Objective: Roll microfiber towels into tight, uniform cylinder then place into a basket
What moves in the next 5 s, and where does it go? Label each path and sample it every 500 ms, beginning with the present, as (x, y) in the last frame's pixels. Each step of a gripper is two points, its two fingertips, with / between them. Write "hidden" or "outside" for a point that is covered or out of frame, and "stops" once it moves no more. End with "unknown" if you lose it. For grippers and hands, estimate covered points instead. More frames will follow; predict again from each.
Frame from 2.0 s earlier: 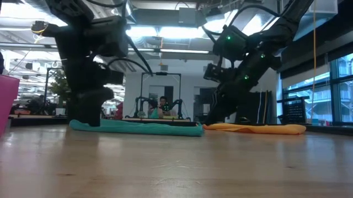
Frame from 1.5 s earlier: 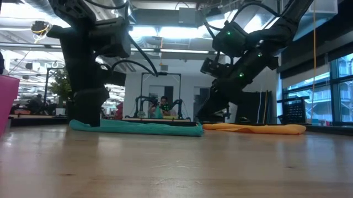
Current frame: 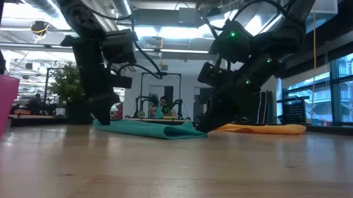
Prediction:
teal microfiber towel: (151, 130) (155, 131) (156, 131) (157, 131) (161, 131) stops
robot's left gripper: (107, 127)/(108, 128) (129, 120)/(131, 121) (138, 103)/(139, 103) (122, 131)/(123, 132) (125, 128)/(126, 130) (132, 110)/(132, 111) (123, 102)/(123, 103) (116, 100)/(116, 99) stops
robot's right gripper: (201, 139)/(199, 137) (202, 137)/(198, 135) (198, 107)/(196, 105) (209, 137)/(205, 134) (206, 142)/(202, 139) (199, 123)/(196, 119) (199, 117)/(194, 111) (201, 116)/(194, 112) (209, 135)/(199, 128) (206, 142)/(200, 136) (202, 138)/(202, 138)

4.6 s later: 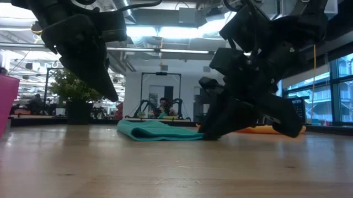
teal microfiber towel: (162, 131) (161, 130) (158, 123) (154, 117) (151, 115) stops
robot's left gripper: (117, 100)/(116, 99) (117, 100)/(116, 99) (116, 100)/(115, 99) (110, 98)/(109, 97) (119, 96)/(119, 96) (129, 99)/(130, 100) (130, 106)/(132, 108) (132, 111)/(133, 115) (137, 108)/(139, 112) (134, 123)/(134, 123) (131, 122)/(131, 122)
robot's right gripper: (205, 141)/(201, 138) (200, 135)/(200, 135) (174, 104)/(174, 104) (169, 98)/(169, 98) (165, 93)/(165, 93) (165, 93)/(165, 93) (164, 91)/(164, 91) (163, 89)/(163, 89) (161, 88)/(161, 88) (162, 88)/(162, 88) (169, 98)/(169, 98)

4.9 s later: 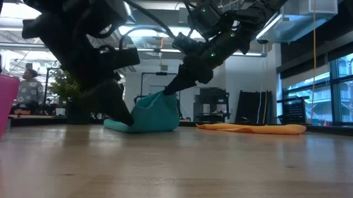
teal microfiber towel: (149, 115) (148, 115) (143, 114) (137, 112) (135, 109) (131, 110) (127, 113) (124, 116) (124, 119) stops
robot's left gripper: (132, 124)/(132, 124) (126, 115)/(126, 115) (115, 108)/(115, 108) (110, 109)/(110, 109) (97, 102)/(97, 102) (101, 101)/(101, 101) (100, 104)/(100, 104) (92, 110)/(92, 110) (97, 115)/(97, 115) (96, 114)/(96, 114) (98, 116)/(98, 116)
robot's right gripper: (166, 93)/(166, 93) (187, 113)/(187, 113) (170, 93)/(170, 93) (167, 92)/(167, 92) (182, 98)/(182, 98) (154, 77)/(154, 77) (152, 92)/(152, 92) (150, 98)/(150, 98) (150, 103)/(150, 103) (150, 102)/(150, 102) (153, 107)/(153, 107)

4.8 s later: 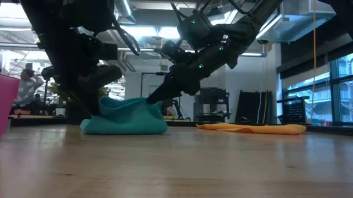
teal microfiber towel: (125, 118) (129, 120) (127, 121) (120, 119) (113, 118) (110, 120) (109, 121) (106, 119) (108, 118) (109, 118) (110, 120)
robot's left gripper: (97, 114)/(97, 114) (110, 119)/(110, 119) (107, 111)/(107, 111) (77, 115)/(77, 115) (79, 114)/(79, 114) (87, 115)/(87, 115) (98, 108)/(98, 108) (77, 105)/(77, 105) (79, 107)/(79, 107) (78, 107)/(78, 107) (84, 107)/(84, 107)
robot's right gripper: (148, 100)/(148, 100) (164, 115)/(164, 115) (171, 103)/(171, 103) (149, 71)/(149, 71) (133, 80)/(133, 80) (127, 106)/(127, 106) (130, 117)/(130, 117) (130, 117)/(130, 117) (132, 102)/(132, 102) (137, 113)/(137, 113) (140, 128)/(140, 128)

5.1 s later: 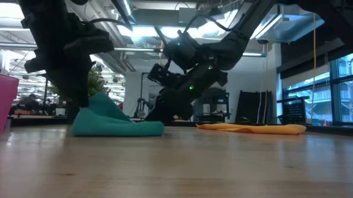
teal microfiber towel: (110, 120) (105, 128) (99, 129) (102, 128) (100, 128) (101, 128) stops
robot's left gripper: (85, 107)/(85, 107) (80, 125)/(80, 125) (75, 126)/(75, 126) (68, 128)/(68, 128) (66, 127)/(66, 127) (68, 129)/(68, 129) (73, 130)/(78, 131) (79, 109)/(82, 109) (101, 104)/(101, 104) (107, 113)/(106, 113) (105, 117)/(104, 117)
robot's right gripper: (141, 131)/(141, 131) (144, 143)/(144, 143) (137, 137)/(137, 137) (134, 123)/(135, 121) (142, 96)/(142, 96) (174, 62)/(174, 62) (192, 55)/(191, 56) stops

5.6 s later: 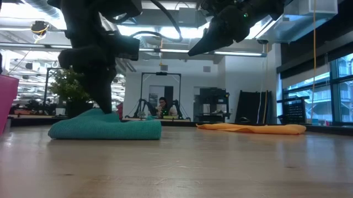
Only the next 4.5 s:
teal microfiber towel: (104, 127) (109, 126) (113, 126) (115, 126) (115, 126) (115, 127) (116, 127) (123, 126) (130, 127) (134, 127)
robot's left gripper: (109, 112)/(109, 112) (115, 103)/(115, 103) (118, 110)/(118, 110) (120, 109)/(120, 110) (110, 98)/(111, 99) (92, 81)/(92, 82) (88, 78)/(88, 78) (88, 78)/(88, 78) (91, 83)/(91, 83) (102, 87)/(100, 89)
robot's right gripper: (191, 53)/(189, 54) (191, 54)/(189, 54) (191, 53)/(189, 54) (191, 53)/(189, 54) (194, 63)/(188, 63) (168, 90)/(161, 85) (149, 132)/(144, 125) (165, 145)/(162, 140) (171, 140)/(171, 140) (172, 137)/(172, 137)

